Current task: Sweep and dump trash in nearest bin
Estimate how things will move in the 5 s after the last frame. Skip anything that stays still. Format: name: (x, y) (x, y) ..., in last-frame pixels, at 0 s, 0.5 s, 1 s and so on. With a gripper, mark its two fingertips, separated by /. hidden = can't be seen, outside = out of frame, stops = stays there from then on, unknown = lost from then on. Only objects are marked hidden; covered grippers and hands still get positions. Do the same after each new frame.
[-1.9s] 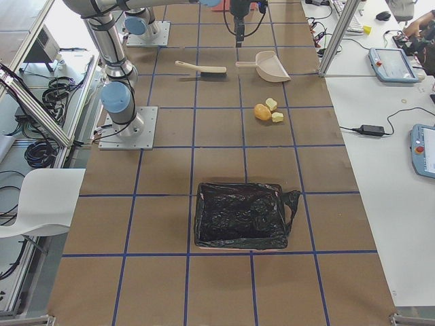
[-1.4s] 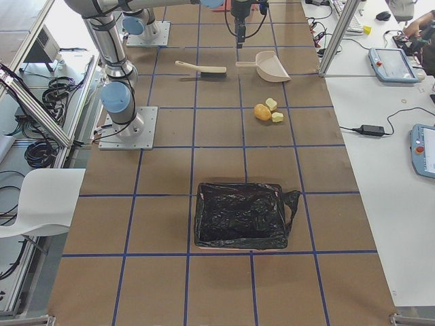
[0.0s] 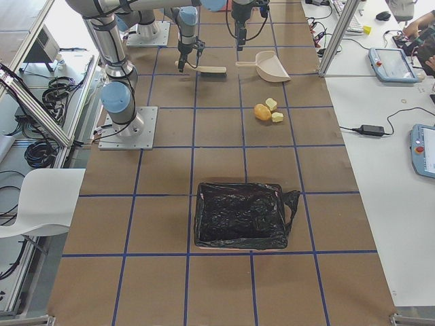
beige hand brush with black bristles: (205, 69) (205, 69) (205, 69) (205, 69) (205, 70) (206, 71) hidden hidden hidden hidden (243, 8)
robot's left gripper: (186, 61)/(182, 72) (184, 63)/(181, 72) (184, 63)/(181, 72) (184, 63)/(181, 72) (184, 66)/(182, 70) (184, 66)/(183, 70) (185, 61)/(184, 64) (192, 38)/(191, 41) (203, 16)/(203, 19) outside/(216, 2) outside
robot's right gripper: (238, 37)/(240, 50) (238, 36)/(240, 50) (238, 37)/(240, 51) (238, 37)/(240, 51) (238, 37)/(240, 51) (238, 36)/(240, 50) (237, 36)/(239, 50) (237, 38)/(242, 52) (235, 40)/(240, 53) (233, 42)/(239, 55) (230, 45)/(237, 57)

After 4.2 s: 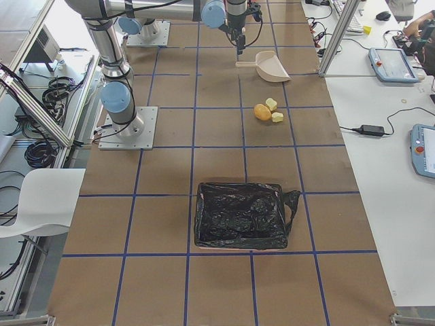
robot's left gripper: (208, 10)/(208, 13) outside outside stops
robot's right gripper: (234, 41)/(240, 54) (232, 44)/(238, 56) (231, 45)/(238, 57) (235, 49)/(243, 58) (237, 55)/(245, 63) (240, 61)/(247, 69) (241, 60)/(246, 71) (240, 61)/(244, 70) (240, 62)/(244, 69) stops

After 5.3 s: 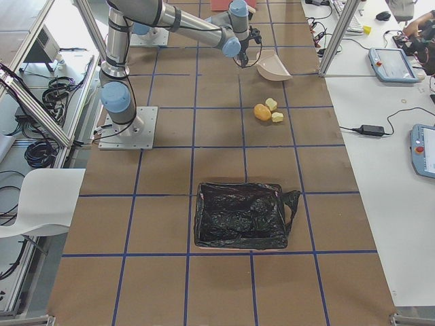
beige hand brush with black bristles: (243, 8) (244, 9) (244, 9) (245, 13) (250, 37) (254, 59) (260, 70) (262, 73) (262, 78) (259, 84) (257, 89)
beige dustpan: (271, 65) (272, 78) (274, 91) (275, 104) (271, 121) (268, 137) (265, 138) (266, 138) (267, 136) (268, 135) (269, 133)
robot's left gripper: outside outside outside outside (229, 19)/(229, 21) (235, 44)/(235, 48) (240, 57)/(240, 60) (241, 63)/(241, 66) (238, 72)/(238, 76) (238, 76)/(239, 79) (234, 86)/(235, 89)
robot's right gripper: (242, 63)/(243, 67) (248, 59)/(250, 63) (245, 69)/(250, 74) (247, 112)/(254, 117) (258, 152)/(267, 155) (263, 161)/(271, 162) (264, 160)/(272, 160) (270, 157)/(278, 157) (270, 155)/(278, 155) stops

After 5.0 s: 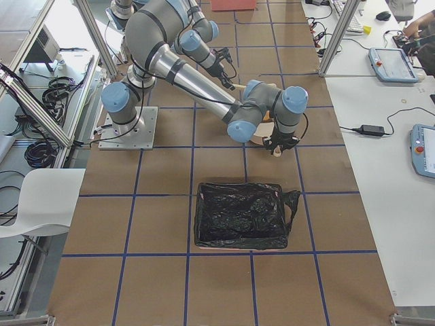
beige hand brush with black bristles: (257, 90) (257, 90) (257, 91) (258, 97) (258, 100) (258, 102) (258, 105) (258, 108) (257, 113) (256, 118) (255, 111)
orange bread-like lump: (262, 112) (262, 112) (262, 112) (262, 112) (262, 112) (262, 113) (262, 113) (262, 116) (261, 122) (261, 127) (261, 130)
robot's left gripper: (234, 86)/(235, 89) (234, 86)/(236, 89) (234, 90)/(236, 93) (235, 95)/(237, 98) (235, 99)/(237, 102) (234, 99)/(236, 102) (235, 100)/(237, 104) (235, 102)/(236, 106) stops

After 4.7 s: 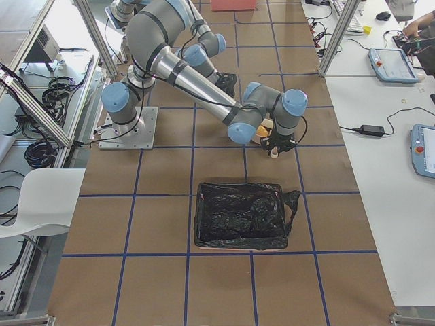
beige hand brush with black bristles: (256, 120) (254, 103) (253, 86) (236, 72) (218, 62) (216, 62) (214, 62) (214, 65) (214, 68) (213, 71) (211, 75)
beige dustpan: (269, 134) (270, 133) (270, 133) (273, 133) (276, 134) (280, 136) (284, 139) (264, 170) (243, 201) (234, 215) (231, 220)
orange bread-like lump: (260, 130) (261, 130) (262, 131) (264, 131) (266, 131) hidden hidden hidden (220, 194) (217, 196) (214, 200)
pale yellow chunk: hidden hidden (271, 126) hidden hidden hidden (296, 139) (277, 175) (257, 212) (248, 226) (244, 231)
pale yellow chunk: hidden hidden hidden hidden hidden hidden (279, 137) (260, 169) (240, 203) (231, 217) (227, 223)
robot's left gripper: (236, 106)/(234, 110) (236, 100)/(235, 104) (236, 81)/(235, 85) (216, 58)/(216, 61) (197, 52)/(197, 55) (195, 52)/(195, 55) (193, 54)/(192, 57) (192, 57)/(192, 60) (193, 61)/(193, 64) (193, 60)/(193, 65) (192, 59)/(191, 67)
robot's right gripper: (269, 154)/(277, 154) (269, 154)/(276, 155) (269, 155)/(277, 156) (271, 155)/(278, 156) (274, 157)/(282, 159) (269, 158)/(277, 160) (251, 159)/(259, 164) (217, 193)/(224, 200) (189, 225)/(195, 234) (184, 240)/(190, 249) (182, 245)/(189, 253)

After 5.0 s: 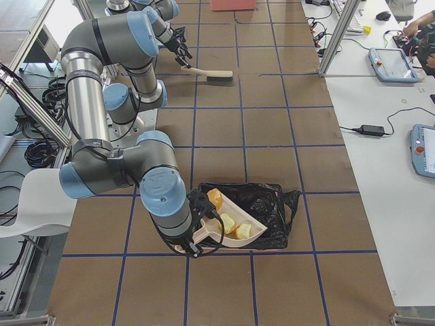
beige hand brush with black bristles: (211, 75) (210, 84) (209, 94) (208, 99) stops
beige dustpan: (231, 220) (233, 222) (234, 225) (240, 223) (252, 215) (264, 207) (276, 183) (288, 147) (301, 111) (303, 87) (293, 72)
orange bread-like lump: (213, 200) hidden hidden hidden hidden (234, 200) stops
pale yellow chunk: (243, 231) (245, 231) (247, 230) (248, 228) (247, 224) (247, 219) stops
pale yellow chunk: (226, 223) (232, 218) (237, 212) (240, 211) (238, 215) (236, 218) stops
robot's left gripper: (192, 59)/(191, 67) (194, 58)/(193, 67) (198, 53)/(197, 64) (210, 30)/(209, 41) outside/(223, 6) outside stops
robot's right gripper: (183, 245)/(190, 253) (189, 245)/(197, 252) (191, 247)/(200, 255) (197, 242)/(207, 248) (202, 237)/(212, 243) (216, 230)/(226, 236) (249, 186)/(259, 190) (264, 135)/(272, 139) (268, 107)/(274, 112) (274, 90)/(278, 95) (261, 72)/(264, 77)

